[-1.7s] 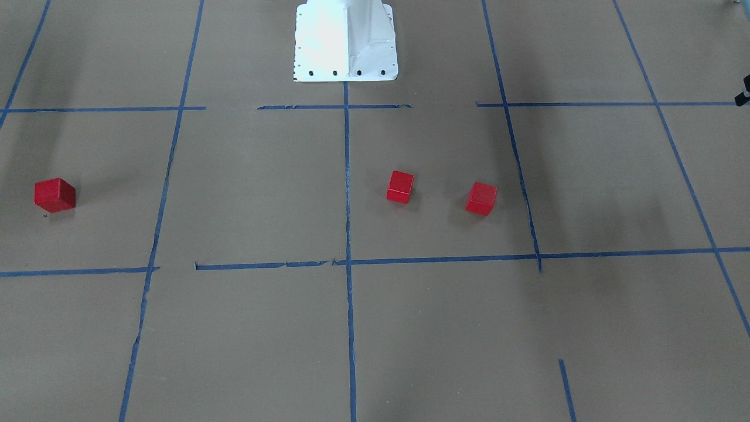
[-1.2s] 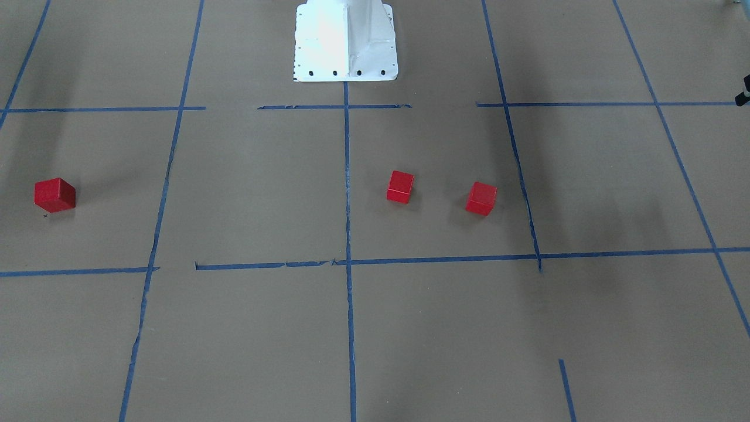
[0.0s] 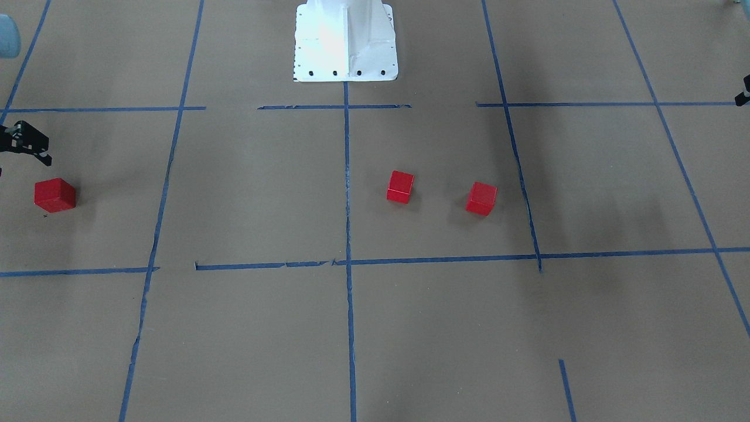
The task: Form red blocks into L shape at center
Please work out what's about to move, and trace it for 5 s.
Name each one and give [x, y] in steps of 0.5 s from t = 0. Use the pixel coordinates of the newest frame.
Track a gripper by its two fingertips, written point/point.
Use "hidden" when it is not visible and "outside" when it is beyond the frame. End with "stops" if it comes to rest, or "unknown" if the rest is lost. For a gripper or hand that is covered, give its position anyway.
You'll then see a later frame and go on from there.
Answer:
red block: [55, 195] [55, 195] [55, 195] [68, 195] [88, 196] [218, 189] [292, 182] [328, 174] [344, 171] stops
robot's right gripper: [48, 164]/[1, 174] [68, 180]/[23, 190] [76, 191]/[34, 201] [76, 193]/[43, 201] [106, 194]/[81, 201] [236, 196]/[212, 199] [334, 181]/[311, 180] [354, 176]/[332, 174] stops

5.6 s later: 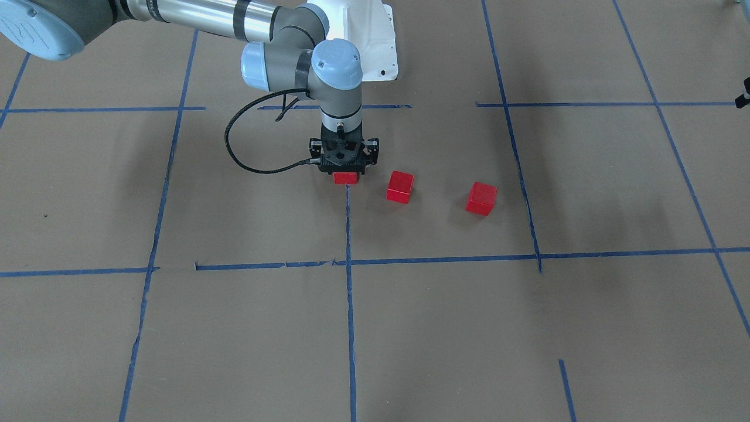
robot's left gripper: outside/[741, 103] outside/[741, 103] outside/[741, 104] outside/[742, 104] outside/[742, 105] outside outside/[722, 132] [667, 158]/[620, 137] [520, 160]/[476, 144] [457, 162]/[415, 152] [437, 178]/[396, 173]
robot's right gripper: [362, 174]/[332, 174] [368, 171]/[330, 171] [365, 162]/[324, 163] [359, 163]/[316, 165] [299, 193]/[250, 196] [128, 205]/[71, 219] outside outside outside outside outside

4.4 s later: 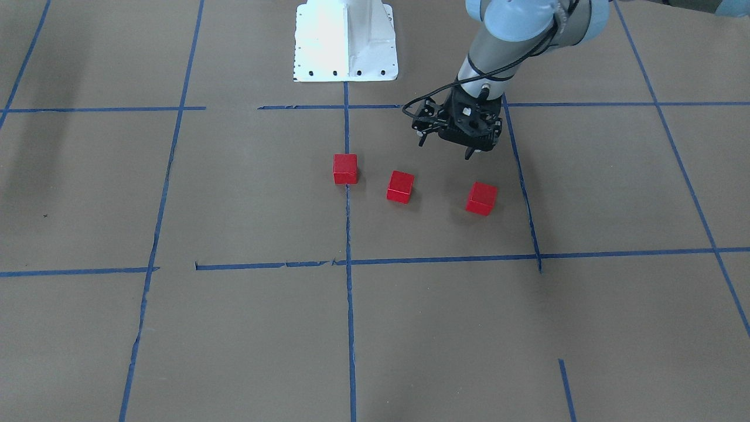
red block: [401, 186] [401, 186] [401, 186] [400, 187] [395, 188] [378, 189] [361, 190] [348, 191] stops
robot's left gripper: [467, 157]/[425, 145] [440, 175]/[399, 169] [430, 182]/[390, 178] [420, 190]/[383, 186] [411, 196]/[387, 193] [397, 193]/[373, 192] [367, 200]/[342, 201] [358, 196]/[334, 198] stops

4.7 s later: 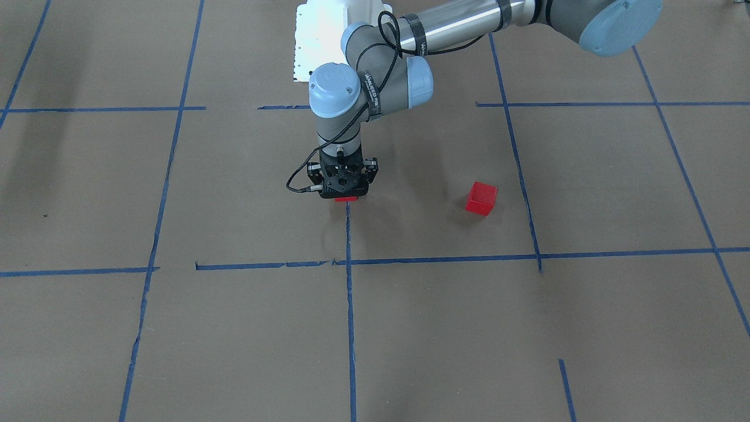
robot's left gripper: [357, 193]/[334, 195] [356, 191]/[333, 193] [356, 192]/[333, 193] [357, 192]/[335, 194] [359, 192]/[335, 194] [364, 190]/[325, 192] [376, 192]/[332, 193] [455, 200]/[411, 193] [498, 206]/[456, 197] [507, 207]/[466, 197] [504, 206]/[464, 197]

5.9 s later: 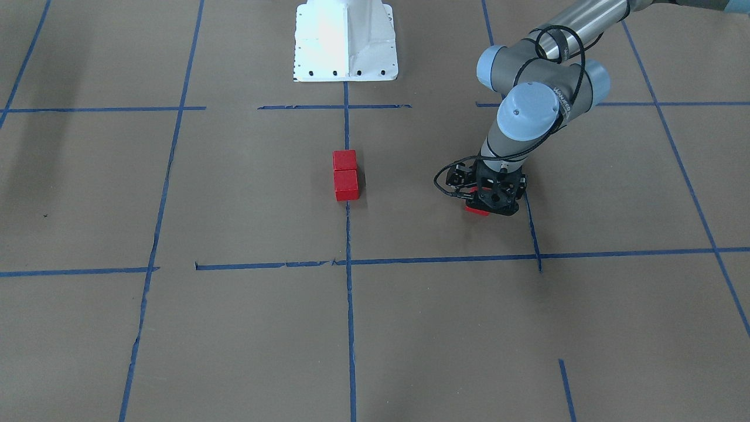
red block: [482, 198] [479, 198] [476, 196] [463, 193] [431, 188] [400, 187] [378, 188] [376, 186] stops
robot's left gripper: [498, 202]/[458, 194] [494, 202]/[459, 194] [487, 203]/[463, 198] [484, 192]/[460, 195] [439, 180]/[426, 198] [397, 188]/[396, 210] [375, 181]/[375, 202] stops

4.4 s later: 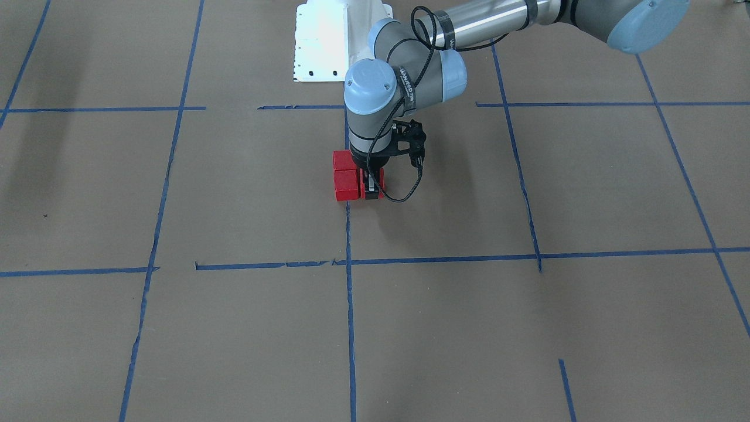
robot's left gripper: [371, 178]/[372, 198] [370, 179]/[371, 200] [370, 180]/[371, 200] [370, 181]/[371, 202] [370, 181]/[370, 202] [370, 173]/[368, 206] [371, 168]/[369, 203] [394, 142]/[384, 178] [448, 140]/[424, 169] [535, 142]/[496, 153] [652, 152]/[604, 147]

